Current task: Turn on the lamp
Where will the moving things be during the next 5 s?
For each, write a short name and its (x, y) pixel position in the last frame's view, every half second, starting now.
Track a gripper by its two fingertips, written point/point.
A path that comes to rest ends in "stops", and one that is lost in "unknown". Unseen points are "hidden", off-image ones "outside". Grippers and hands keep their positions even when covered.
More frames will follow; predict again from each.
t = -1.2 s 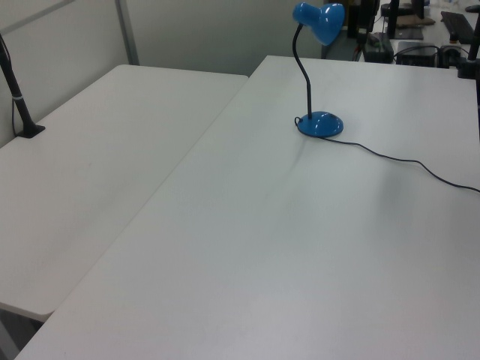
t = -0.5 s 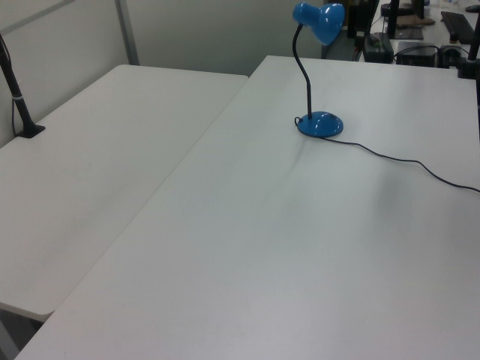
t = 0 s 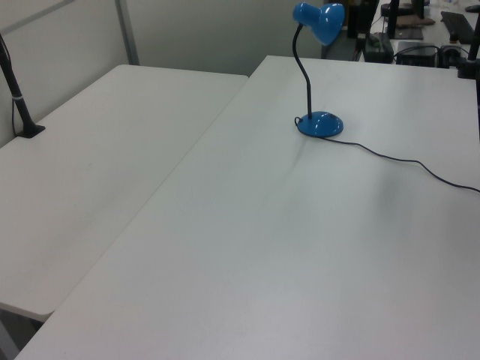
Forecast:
gripper: (365, 37)/(361, 48) (373, 52)/(379, 65) (379, 77)/(380, 82) (358, 99)/(358, 99) (341, 110)/(341, 110) (336, 111)/(336, 111) (334, 112)/(334, 112) (331, 113)/(331, 113) (331, 113)/(331, 113) (331, 117)/(331, 118) (358, 114)/(358, 114)

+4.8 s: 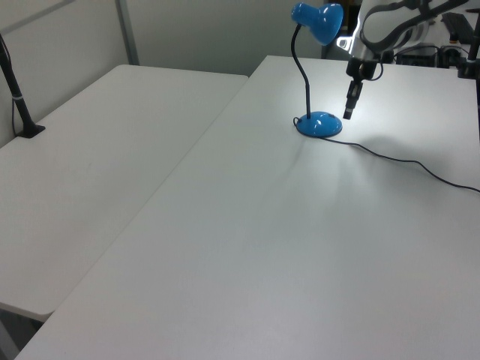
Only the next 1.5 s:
gripper: (347, 118)/(347, 118) (386, 84)/(387, 86) (388, 46)/(384, 55) (371, 33)/(361, 43)

